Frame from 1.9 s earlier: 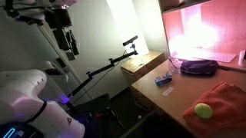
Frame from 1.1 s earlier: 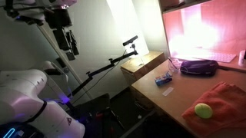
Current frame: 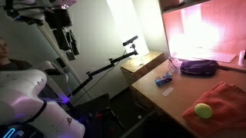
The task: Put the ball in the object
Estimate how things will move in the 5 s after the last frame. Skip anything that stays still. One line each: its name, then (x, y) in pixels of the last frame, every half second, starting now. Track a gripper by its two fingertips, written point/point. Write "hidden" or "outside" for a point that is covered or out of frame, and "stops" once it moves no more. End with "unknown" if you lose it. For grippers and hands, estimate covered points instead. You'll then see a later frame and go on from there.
gripper: (74, 59)/(77, 55) (77, 52)/(79, 50) (102, 25)/(100, 32) (129, 17)/(120, 26) (147, 24)/(133, 32) (158, 32)/(143, 39) (161, 34)/(145, 40) (163, 45)/(147, 48) (177, 70)/(159, 67) (194, 80)/(174, 76) (198, 90)/(179, 83)

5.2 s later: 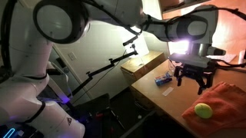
gripper: (199, 94)/(180, 86) (203, 98)/(184, 89) (203, 98)/(184, 90) (204, 108)/(185, 98) (210, 124)/(191, 110) (214, 124)/(194, 111) (217, 121)/(196, 108) (213, 115)/(193, 105) (213, 115)/(193, 104) (210, 115)/(196, 108) (213, 115)/(198, 107)

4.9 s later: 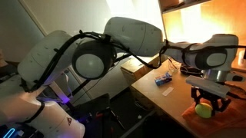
yellow-green tennis ball: (204, 110) (207, 104) (209, 97) (207, 94) (206, 94) (215, 86) (228, 82) (240, 78) (244, 71) stops
gripper: (212, 115)/(197, 107) (224, 109)/(207, 101) (225, 100)/(208, 93) (216, 98)/(200, 91) (216, 98)/(200, 92) (225, 89)/(207, 84) (243, 86)/(219, 81) outside/(233, 75) outside/(243, 68) outside/(242, 68) outside/(244, 68)

